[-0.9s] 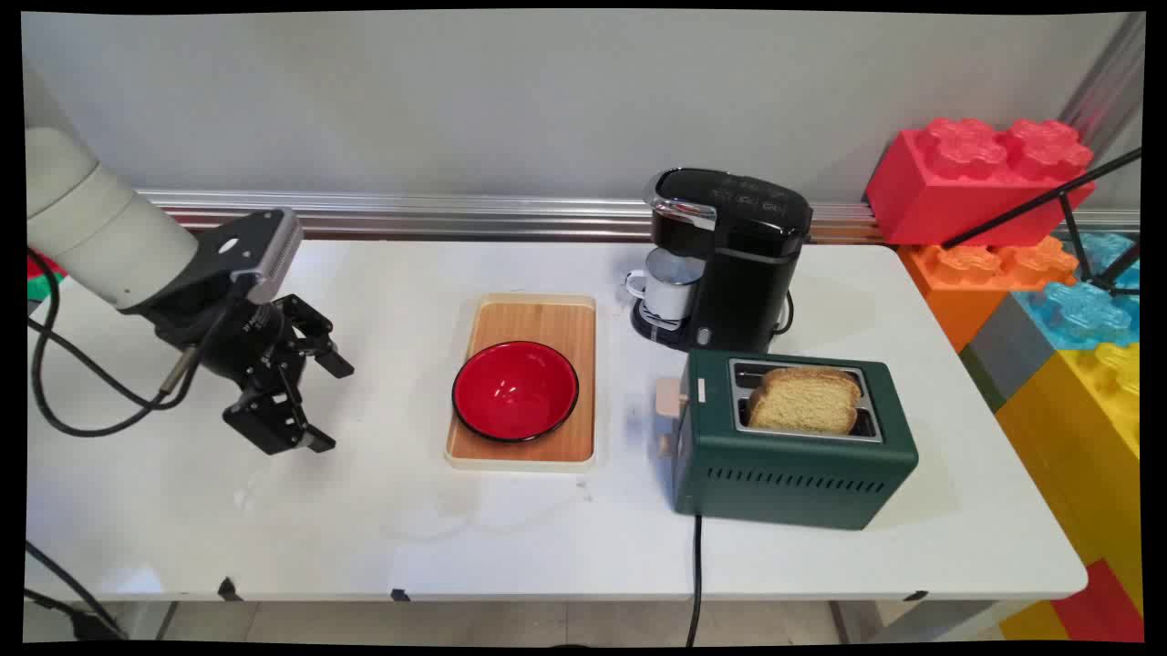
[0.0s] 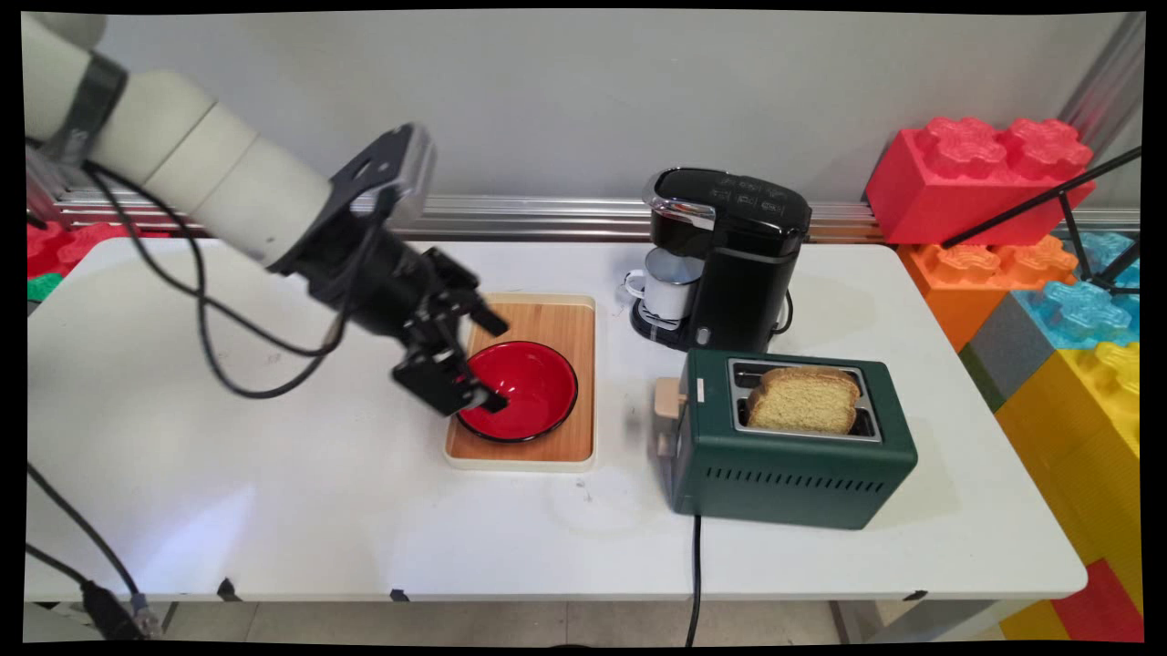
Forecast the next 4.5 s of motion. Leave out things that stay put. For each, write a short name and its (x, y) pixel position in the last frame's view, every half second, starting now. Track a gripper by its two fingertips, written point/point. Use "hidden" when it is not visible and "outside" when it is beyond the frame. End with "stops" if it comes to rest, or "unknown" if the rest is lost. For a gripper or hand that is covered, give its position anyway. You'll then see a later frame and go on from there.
slice of bread: (804, 403) (804, 403) (804, 403) (804, 403) (804, 403) (804, 403) (804, 403) (802, 406) (799, 419) (797, 428)
beige toaster lever: (667, 397) (667, 397) (667, 397) (667, 397) (667, 397) (667, 397) (667, 397) (666, 402) (664, 415) (662, 424)
black robot gripper: (501, 406)/(505, 328) (540, 390)/(543, 335) (578, 374)/(580, 342) (603, 374)/(606, 353) (627, 377)/(630, 365) (648, 383)/(651, 374) (668, 391)/(672, 382) (673, 397)/(676, 388) (669, 412)/(673, 403) (666, 420)/(669, 411)

